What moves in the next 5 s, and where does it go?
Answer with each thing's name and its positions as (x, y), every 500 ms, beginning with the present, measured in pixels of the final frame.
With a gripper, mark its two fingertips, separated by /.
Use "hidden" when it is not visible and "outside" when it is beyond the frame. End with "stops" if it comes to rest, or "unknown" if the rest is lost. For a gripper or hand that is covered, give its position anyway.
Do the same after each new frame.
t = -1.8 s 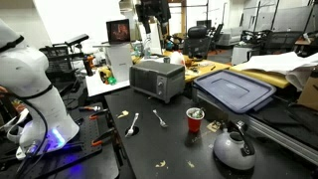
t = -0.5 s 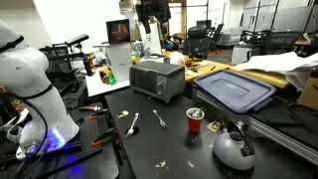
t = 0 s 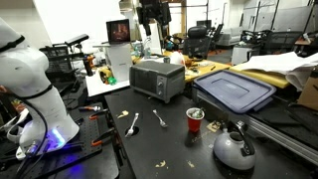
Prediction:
gripper: (165, 36)/(150, 35) (166, 42)/(151, 41) (166, 48)/(151, 46) (162, 55)/(149, 51) (158, 60)/(145, 56) (157, 65)/(144, 61) (157, 67)/(144, 63) (156, 70)/(144, 65) (155, 73)/(143, 68) (153, 75)/(142, 70) (151, 79)/(140, 73)

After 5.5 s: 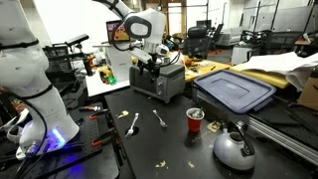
gripper: (152, 82)/(142, 76) (153, 82)/(143, 75) (152, 85)/(142, 78) (150, 87)/(141, 80) (150, 88)/(141, 81) (156, 90)/(147, 84) (163, 91)/(153, 85) (165, 90)/(155, 85) (161, 91)/(152, 85) (161, 91)/(152, 85) (162, 90)/(155, 86)

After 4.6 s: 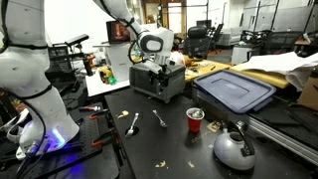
gripper: (161, 91)/(152, 85) (162, 91)/(156, 87) (159, 90)/(158, 89) (158, 90)/(156, 89) (158, 90)/(157, 90) (161, 89)/(160, 89) (164, 88)/(163, 89) (159, 86)/(155, 88) (155, 84)/(147, 88) (151, 86)/(144, 87) (166, 85)/(159, 87)

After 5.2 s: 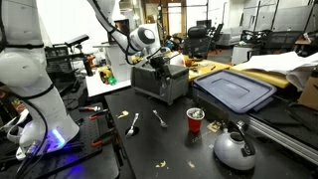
gripper: (168, 84)/(161, 86) (168, 86)/(158, 85) (164, 84)/(154, 81) (161, 83)/(150, 79) (160, 85)/(149, 80) (159, 87)/(149, 82) (163, 88)/(152, 85) (164, 87)/(153, 86) (167, 88)/(156, 89) (167, 90)/(158, 91) (164, 91)/(162, 91)

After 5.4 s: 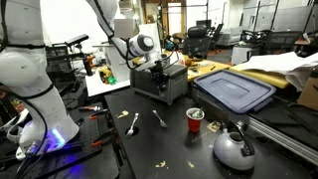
gripper: (164, 91)/(162, 91) (164, 91)/(163, 91) (167, 90)/(160, 92) (167, 92)/(156, 93) (166, 93)/(154, 90) (164, 93)/(153, 88) (161, 96)/(152, 88) (161, 97)/(153, 89) (164, 99)/(156, 91) (165, 101)/(157, 93) (167, 102)/(157, 94)

